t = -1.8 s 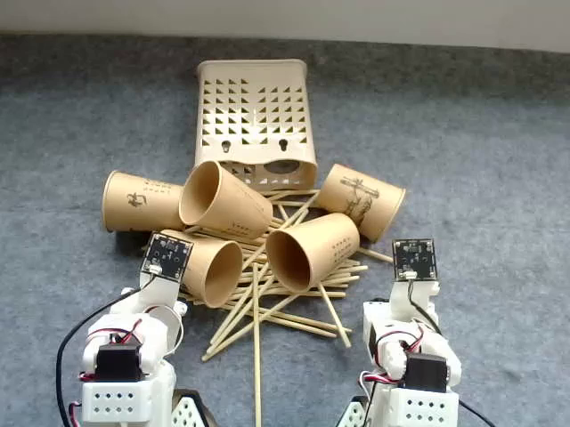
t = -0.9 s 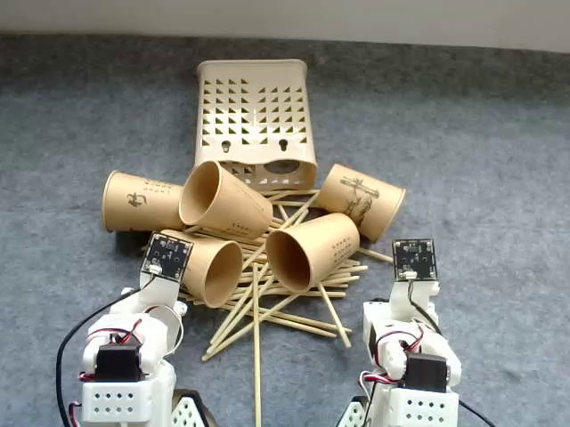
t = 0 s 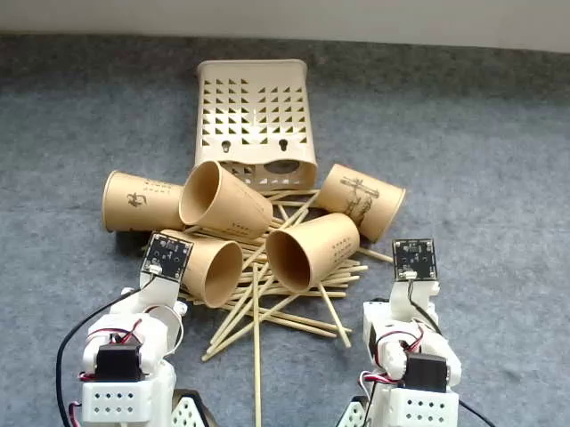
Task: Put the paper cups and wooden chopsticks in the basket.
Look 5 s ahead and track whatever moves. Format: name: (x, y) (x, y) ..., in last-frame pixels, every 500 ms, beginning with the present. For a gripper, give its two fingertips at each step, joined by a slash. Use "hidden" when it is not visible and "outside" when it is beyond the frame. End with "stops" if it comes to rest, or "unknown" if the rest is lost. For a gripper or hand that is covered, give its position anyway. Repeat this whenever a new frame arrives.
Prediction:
brown paper cup: (361, 201) (361, 201) (361, 201) (361, 201) (361, 201) (361, 201) (360, 198) (359, 193) (359, 187) (363, 179) (366, 172)
right gripper: (392, 301)/(399, 301) (385, 300)/(392, 300) (397, 294)/(404, 294) (408, 258)/(416, 258) (401, 239)/(410, 238) (363, 222)/(379, 216) (333, 203)/(356, 195) (318, 190)/(344, 181) (307, 177)/(333, 168) (313, 170)/(329, 165) (324, 165)/(331, 163)

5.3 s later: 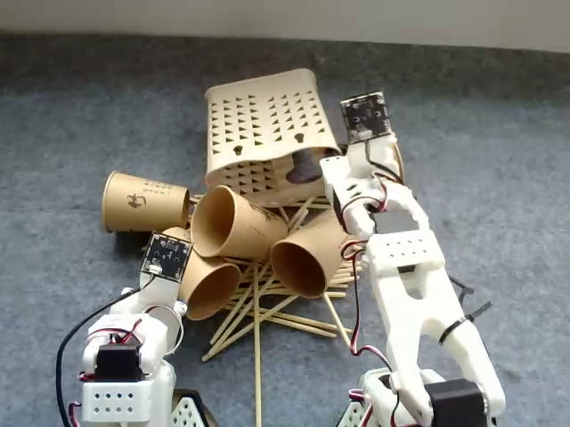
beige plastic basket: (271, 137) (297, 156) (303, 176) (311, 175) (318, 154) (319, 133) (319, 126) (300, 140) (300, 151) (318, 139) (320, 138)
brown paper cup: (365, 172) (374, 181) (383, 189) (388, 193) (388, 191) (385, 185) (382, 182) (394, 188) (398, 189) (408, 192) (409, 193)
brown paper cup: (313, 254) (322, 259) (323, 260) (324, 259) (323, 258) (322, 257) (322, 257) (325, 259) (335, 262) stops
brown paper cup: (237, 225) (255, 242) (256, 262) (251, 287) (236, 328) (223, 349) stops
right gripper: (340, 168)/(347, 166) (366, 181)/(373, 181) (374, 189)/(381, 189) (381, 182)/(388, 182) (386, 156)/(393, 157) (387, 135)/(394, 136) (385, 128)/(392, 129) (371, 124)/(378, 124) (368, 134)/(375, 135) (385, 127)/(392, 129) (387, 127)/(394, 128)

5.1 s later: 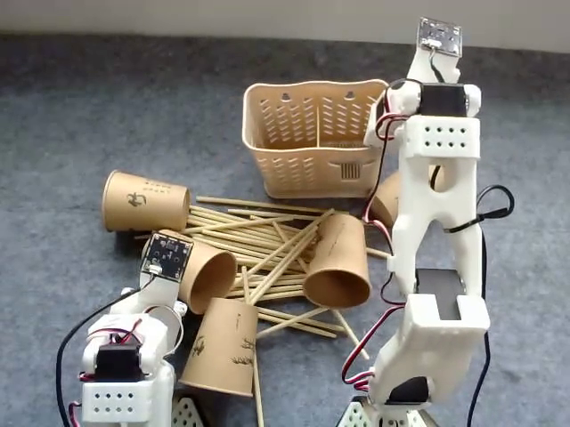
beige plastic basket: (319, 139) (321, 140) (330, 141) stops
brown paper cup: (409, 193) (410, 193) (412, 193) (411, 193) (411, 193) (411, 193) (411, 193) (411, 193) (409, 198) (399, 225) (398, 242)
brown paper cup: (338, 262) (338, 262) (338, 262) (338, 262) (338, 262) (338, 262) (338, 262) (338, 262) (338, 262) (326, 262) (317, 262)
right gripper: (387, 127)/(394, 129) (386, 128)/(398, 130) (392, 134)/(416, 138) (404, 146)/(429, 150) (421, 164)/(442, 168) (430, 171)/(450, 174) (431, 164)/(455, 169) (432, 164)/(457, 170) (430, 172)/(454, 177) (429, 204)/(451, 209) (442, 226)/(463, 232)

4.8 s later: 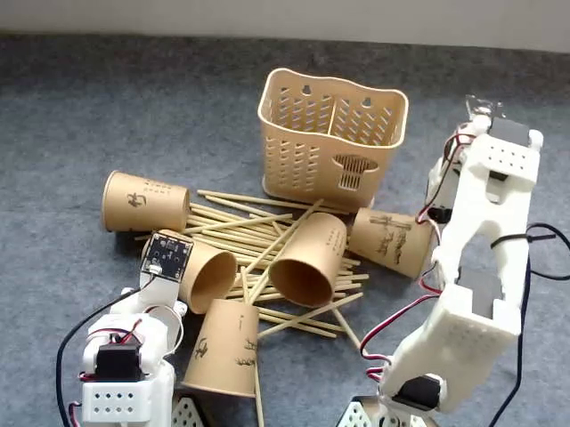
brown paper cup: (391, 242) (408, 243) (404, 241) (401, 239) (401, 240) (428, 261) (458, 280) (458, 281) (453, 279) (442, 271) (440, 266)
brown paper cup: (309, 261) (329, 264) (327, 263) stops
right gripper: (430, 230)/(451, 235) (460, 221)/(481, 227) (446, 232)/(463, 237) (432, 244)/(445, 247) (423, 254)/(433, 256) (450, 265)/(457, 265) (477, 277)/(484, 278) (478, 280)/(485, 284) (473, 281)/(482, 285) (458, 273)/(471, 278) (455, 265)/(470, 275)

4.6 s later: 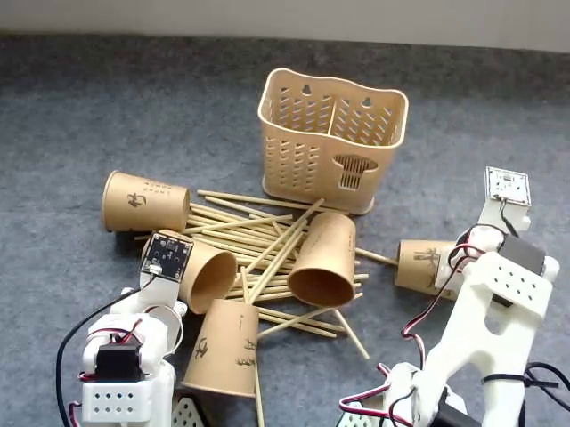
brown paper cup: (439, 269) (440, 265) (440, 262) (435, 263) (421, 270) (434, 274) (451, 251) (470, 165) (475, 99) (452, 68) (403, 70)
right gripper: (455, 270)/(468, 277) (455, 264)/(470, 275) (454, 258)/(472, 273) (450, 257)/(467, 272) (440, 262)/(453, 273) (449, 256)/(456, 261) (452, 213)/(460, 215) (454, 143)/(464, 143) (457, 90)/(467, 92) (434, 54)/(444, 53) (370, 63)/(381, 60)

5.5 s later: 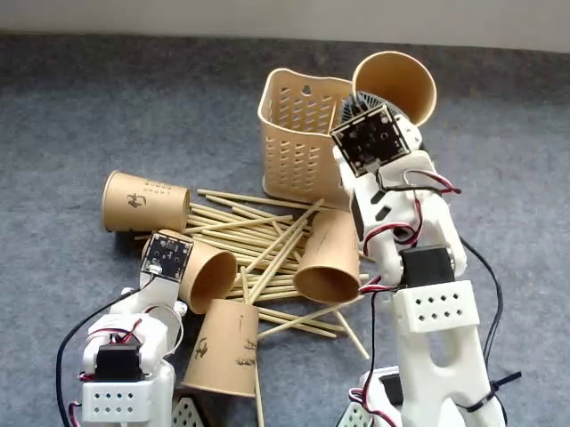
brown paper cup: (390, 96) (363, 130) stops
brown paper cup: (329, 257) (329, 257) (329, 257) (328, 257) (327, 255) (326, 251) (330, 249) (331, 246) (334, 243) (330, 242) (336, 238)
right gripper: (351, 97)/(359, 93) (350, 113)/(376, 99) (356, 156)/(374, 149) (360, 223)/(379, 217) (354, 260)/(376, 254) (339, 276)/(361, 267) (332, 276)/(353, 264) (326, 272)/(345, 260) (341, 264)/(354, 258) (355, 256)/(363, 254) (364, 248)/(372, 246)

